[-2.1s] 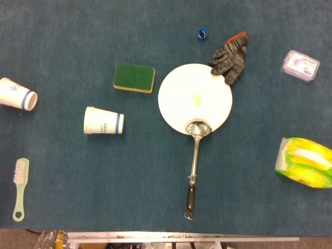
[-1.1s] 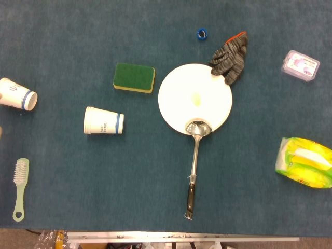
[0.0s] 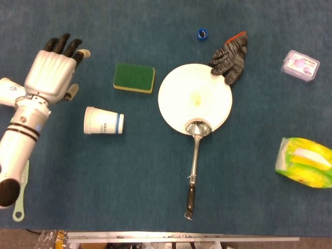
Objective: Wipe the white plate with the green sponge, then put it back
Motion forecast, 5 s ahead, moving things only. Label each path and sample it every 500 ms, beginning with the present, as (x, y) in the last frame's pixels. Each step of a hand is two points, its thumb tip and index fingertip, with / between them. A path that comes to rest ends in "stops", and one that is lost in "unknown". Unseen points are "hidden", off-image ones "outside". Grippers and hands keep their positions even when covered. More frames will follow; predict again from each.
green and yellow sponge: (134, 78) (134, 78) (134, 78) (134, 78) (134, 78) (134, 78) (134, 78) (136, 79) (144, 82) (161, 88) (179, 94)
five-fingered robot hand: (76, 86)/(89, 54) (94, 87)/(104, 57) (103, 91)/(114, 56) (107, 95)/(117, 57) (115, 95)/(121, 58) (120, 94)/(124, 58) (123, 93)/(127, 58) (125, 92)/(129, 59) (131, 94)/(139, 61) (147, 98)/(161, 67) (165, 102)/(183, 76)

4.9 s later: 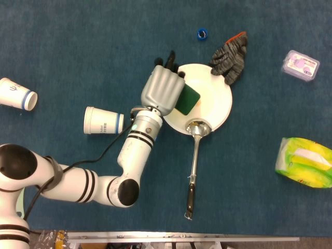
green and yellow sponge: (178, 94) (186, 95) (188, 93) (186, 87) (177, 74) (181, 81) (189, 87) (186, 85) (188, 93) (191, 94) (191, 91)
five-fingered robot hand: (163, 102)/(181, 76) (172, 101)/(193, 78) (174, 99)/(197, 79) (172, 94)/(197, 75) (162, 84)/(189, 65) (167, 92)/(195, 75) (174, 97)/(203, 81) (172, 95)/(201, 79) (174, 102)/(203, 87) (176, 103)/(206, 88) (176, 101)/(206, 85)

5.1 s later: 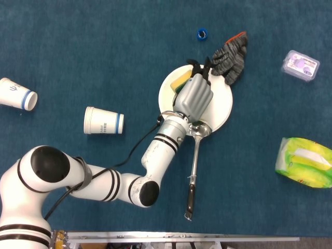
green and yellow sponge: (191, 91) (190, 92) (189, 93) (186, 86) (175, 76) (162, 67) (127, 61) (116, 66) (112, 66) stops
five-fingered robot hand: (176, 101)/(206, 84) (176, 101)/(205, 85) (174, 102)/(204, 86) (172, 95)/(201, 78) (160, 84)/(189, 67) (148, 77)/(176, 56) (115, 73)/(137, 44) (107, 80)/(122, 47) (105, 74)/(123, 31) (71, 90)/(83, 52) (9, 104)/(9, 61)

